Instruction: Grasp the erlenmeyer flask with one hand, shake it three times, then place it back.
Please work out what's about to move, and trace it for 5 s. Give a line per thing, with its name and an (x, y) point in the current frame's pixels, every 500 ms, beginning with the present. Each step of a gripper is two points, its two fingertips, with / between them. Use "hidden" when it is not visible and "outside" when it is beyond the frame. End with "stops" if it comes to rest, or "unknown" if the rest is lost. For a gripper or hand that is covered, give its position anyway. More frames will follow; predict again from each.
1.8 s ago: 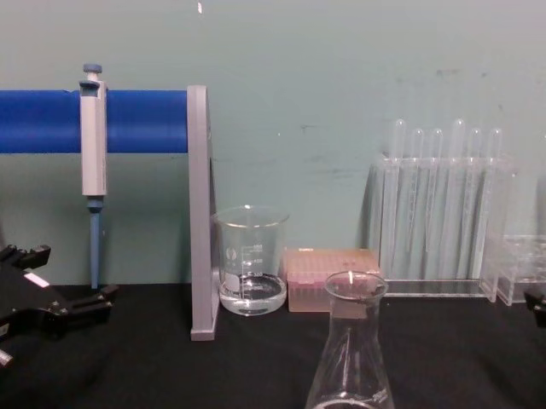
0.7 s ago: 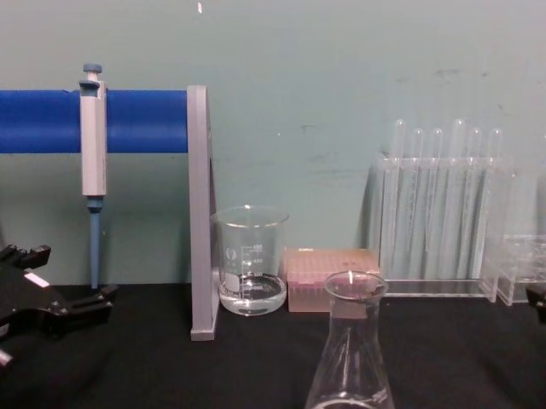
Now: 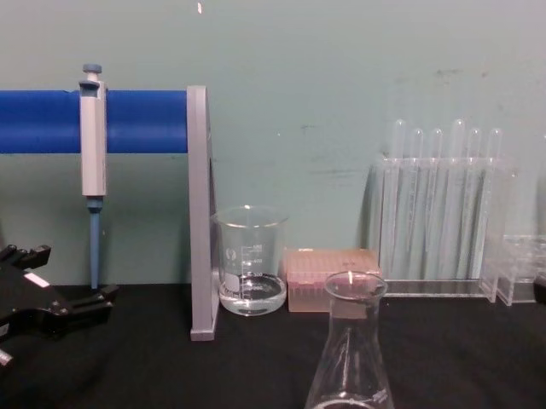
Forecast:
robot's right gripper: (543, 286)/outside (502, 303)/outside (455, 318)/(494, 264) (410, 329)/(442, 275) (374, 338)/(406, 287) (340, 340)/(372, 290) (322, 324)/(356, 281) stops

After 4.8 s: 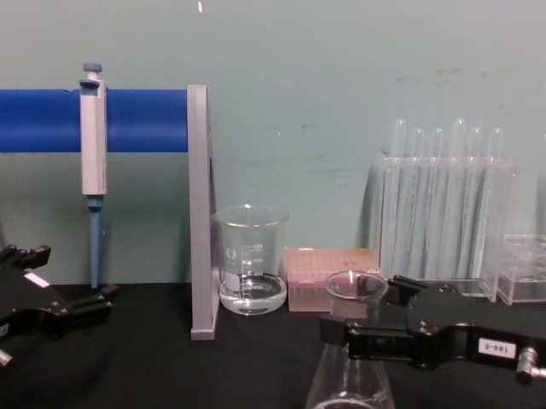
glass erlenmeyer flask: (351, 373) (351, 372) (352, 370) (353, 369) (353, 344) (379, 303) (411, 258) (443, 213) (432, 207) (341, 217) (264, 226)
robot's right gripper: (322, 321)/(359, 283) (322, 320)/(357, 284) (330, 311)/(349, 291) (331, 309)/(348, 292) (334, 294)/(351, 279) (361, 197)/(382, 189) (406, 144)/(432, 137) (438, 135)/(467, 129) (423, 141)/(452, 134) (325, 146)/(351, 137) (247, 148)/(273, 136)

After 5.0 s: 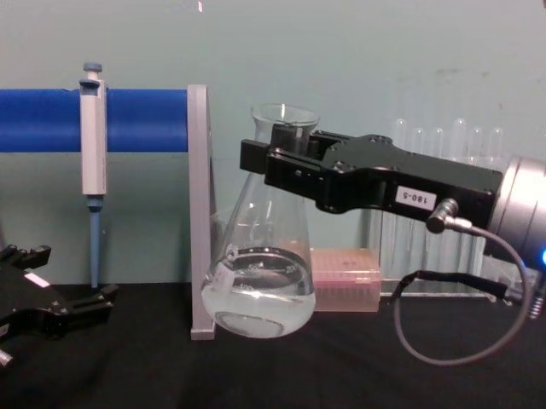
glass erlenmeyer flask: (264, 226) (352, 213) (439, 201) (426, 206) (412, 211) (392, 210) (369, 204) (386, 200) (465, 200) (472, 206) (380, 221)
robot's right gripper: (247, 148)/(273, 136) (274, 146)/(300, 135) (428, 135)/(455, 127) (532, 139)/outside (460, 144)/(488, 137) (316, 147)/(340, 138) (289, 142)/(314, 133) (404, 124)/(431, 118) (524, 129)/outside (475, 138)/(504, 132) (365, 153)/(391, 147)

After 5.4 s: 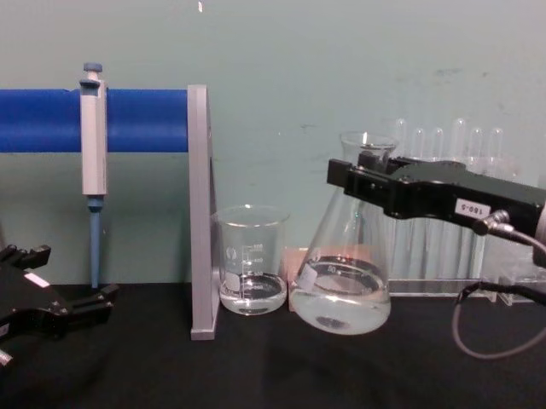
glass erlenmeyer flask: (346, 238) (341, 242) (341, 247) (346, 270) (347, 302) (344, 326) (343, 339) (343, 351) (341, 354) stops
robot's right gripper: (335, 166)/(361, 160) (328, 172)/(354, 164) (328, 172)/(353, 164) (330, 199)/(355, 190) (329, 232)/(352, 221) (322, 259)/(344, 246) (321, 276)/(343, 263) (318, 286)/(340, 272) (316, 292)/(338, 277) stops

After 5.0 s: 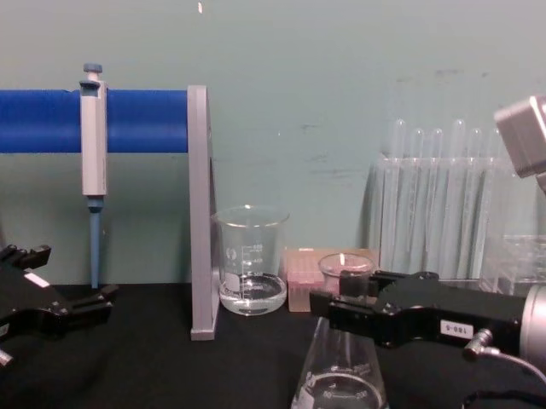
robot's right gripper: (315, 295)/(340, 279) (305, 303)/(351, 273) (304, 303)/(352, 271) (310, 308)/(357, 275) (354, 333)/(397, 298) (427, 311)/(477, 284) (431, 242)/(494, 218) (452, 269)/(517, 247) (466, 293)/(532, 273) stops

